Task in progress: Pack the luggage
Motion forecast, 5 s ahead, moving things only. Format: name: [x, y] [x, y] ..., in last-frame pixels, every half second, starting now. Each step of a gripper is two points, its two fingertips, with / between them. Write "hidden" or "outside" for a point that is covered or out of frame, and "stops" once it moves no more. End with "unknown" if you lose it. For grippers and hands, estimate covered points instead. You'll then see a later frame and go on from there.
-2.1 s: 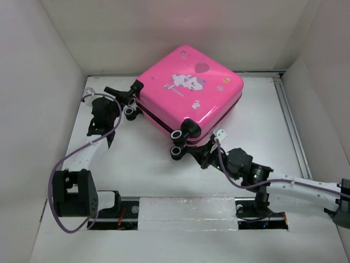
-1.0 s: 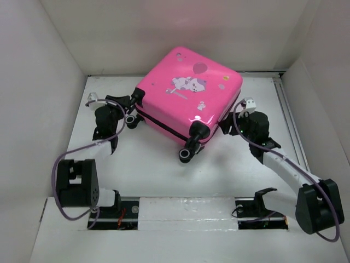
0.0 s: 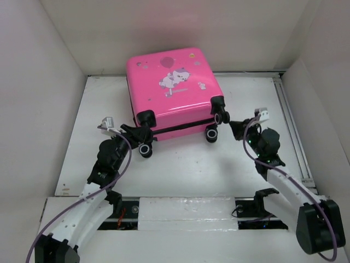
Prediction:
robot's left gripper: [140, 130]/[146, 127] [143, 130]/[149, 127] [144, 131]/[150, 128] [143, 131]/[150, 128] [144, 131]/[150, 128] [144, 132]/[151, 129] [145, 132]/[151, 129] [147, 132]/[153, 129] [147, 133]/[154, 130] [147, 133]/[153, 131] [150, 133]/[156, 130]
robot's right gripper: [229, 121]/[230, 121] [215, 135]/[220, 133] [214, 132]/[219, 130] [219, 119]/[224, 117] [215, 118]/[217, 117] [211, 119]/[211, 119] [208, 124]/[221, 122] [212, 116]/[217, 115] [211, 116]/[215, 114] [214, 113]/[214, 113] [200, 127]/[200, 127]

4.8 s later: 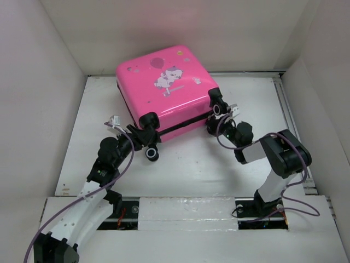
pink wheeled suitcase: [168, 94] [174, 96] [176, 96] [178, 95] [179, 99] [181, 106] [184, 107] [186, 106] [184, 107] [191, 112] [203, 114]
robot's left gripper: [148, 133]/[154, 130] [160, 134]/[165, 132] [168, 134]/[173, 132] [178, 133]/[183, 131] [183, 134]/[195, 134] [187, 130]/[188, 130] [208, 132]/[209, 132] [197, 119]/[207, 121] [123, 113]/[137, 102] [131, 112]/[142, 102] [143, 114]/[154, 107]
robot's right gripper: [206, 121]/[206, 121] [173, 142]/[173, 142] [158, 148]/[158, 148] [164, 146]/[164, 146] [176, 150]/[176, 150] [178, 161]/[178, 161] [190, 162]/[190, 162] [197, 163]/[197, 163] [188, 162]/[188, 162] [208, 167]/[208, 167] [172, 169]/[172, 169]

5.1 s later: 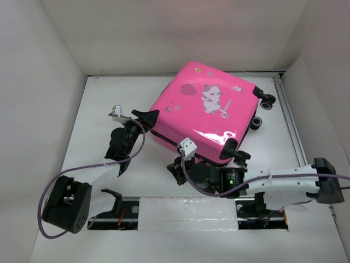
robot's left gripper: [148, 116]/[158, 111] [148, 121]/[159, 117] [146, 120]/[159, 117] [149, 121]/[161, 119] [150, 121]/[162, 119] [150, 115]/[161, 116] [180, 117]/[191, 120] [193, 125]/[206, 131] [189, 117]/[204, 122] [198, 116]/[210, 122] [192, 115]/[204, 120]
robot's right gripper: [168, 165]/[168, 165] [198, 181]/[199, 180] [215, 181]/[223, 180] [221, 168]/[228, 167] [224, 163]/[230, 163] [223, 163]/[230, 164] [226, 163]/[229, 163] [231, 162]/[231, 162] [201, 170]/[201, 170] [190, 163]/[190, 163] [171, 162]/[182, 156]

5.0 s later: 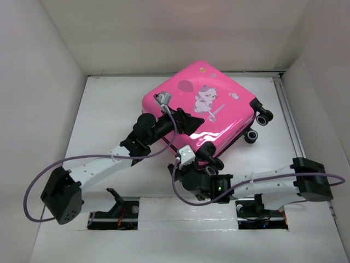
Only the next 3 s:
robot's left gripper: [190, 114]/[203, 119] [152, 112]/[169, 111] [140, 134]/[155, 131] [132, 137]/[145, 132] [130, 130]/[141, 125] [126, 130]/[137, 128] [117, 126]/[128, 127]
robot's right gripper: [170, 162]/[182, 154] [209, 111]/[210, 111] [264, 83]/[277, 87] [238, 93]/[247, 93] [197, 113]/[205, 108] [270, 101]/[291, 106] [312, 120]/[338, 130]

